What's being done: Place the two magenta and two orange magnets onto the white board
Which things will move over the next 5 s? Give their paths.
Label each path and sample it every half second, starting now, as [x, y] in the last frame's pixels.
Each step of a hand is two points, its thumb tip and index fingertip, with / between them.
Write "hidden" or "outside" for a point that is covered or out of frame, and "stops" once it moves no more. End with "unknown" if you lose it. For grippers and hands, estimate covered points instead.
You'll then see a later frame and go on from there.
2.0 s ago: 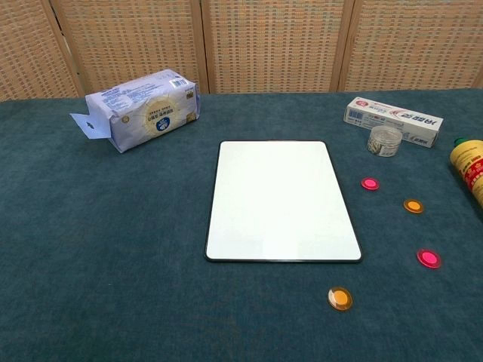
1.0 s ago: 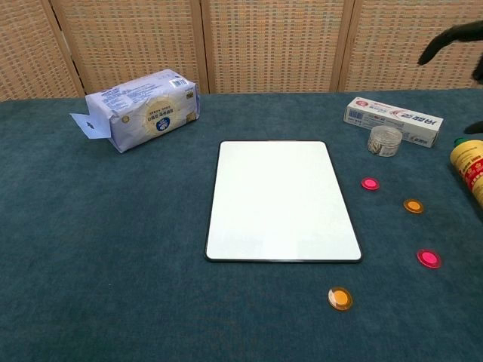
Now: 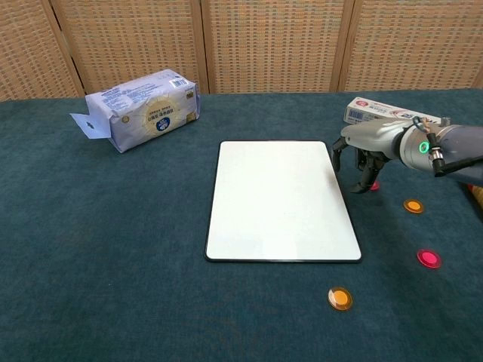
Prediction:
magenta round magnet: [370, 183] [370, 183] [370, 183] [370, 183] [370, 184] [361, 178] [338, 160] [270, 172] [266, 187] stops
silver and black robot hand: [352, 190]/[337, 170] [369, 186]/[358, 169] [382, 186]/[370, 169] [385, 191]/[372, 174] [380, 194]/[370, 178] [366, 186]/[358, 172] [341, 168]/[337, 154] [281, 170]/[268, 140] [303, 174]/[289, 143] [402, 200]/[388, 178] [414, 218]/[402, 197]

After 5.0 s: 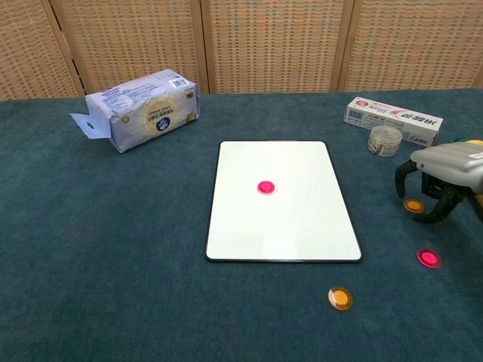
orange round magnet: [413, 206] [413, 206] [412, 205] [409, 203] [377, 189] [314, 170] [302, 184] stops
silver and black robot hand: [414, 218]/[402, 197] [417, 218]/[405, 198] [416, 216]/[405, 198] [412, 213]/[403, 197] [378, 199]/[370, 183] [315, 178]/[310, 161] [320, 177]/[309, 155] [410, 225]/[391, 199] [432, 254]/[416, 231] [434, 265]/[419, 242] [435, 269]/[420, 247]

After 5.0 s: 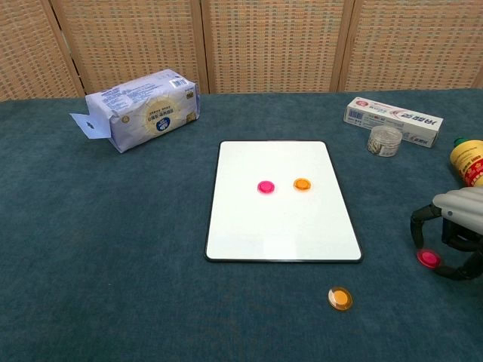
magenta round magnet: [429, 259] [429, 259] [434, 258] [422, 243] [373, 209] [279, 195] [259, 208] [259, 212] stops
silver and black robot hand: [435, 269]/[420, 247] [432, 271]/[417, 250] [437, 270]/[423, 250] [423, 255]/[412, 235] [375, 222]/[365, 201] [278, 207]/[271, 188] [261, 205]/[244, 175] [309, 233]/[282, 200] [360, 286]/[327, 250] [353, 311]/[320, 274] [347, 315]/[315, 280]

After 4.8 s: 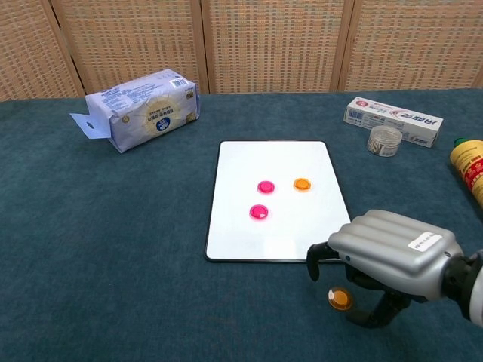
orange round magnet: [340, 298] [340, 298] [340, 298] [341, 300] [340, 298] [317, 245] [287, 199] [290, 201] [293, 203] stops
silver and black robot hand: [348, 315]/[315, 279] [346, 315]/[316, 281] [344, 315]/[318, 284] [347, 315]/[328, 291] [346, 312]/[329, 290] [321, 259]/[307, 238] [289, 210]/[279, 193] [291, 213]/[283, 196] [293, 214]/[287, 197] [296, 213]/[289, 196] [298, 211]/[286, 190]

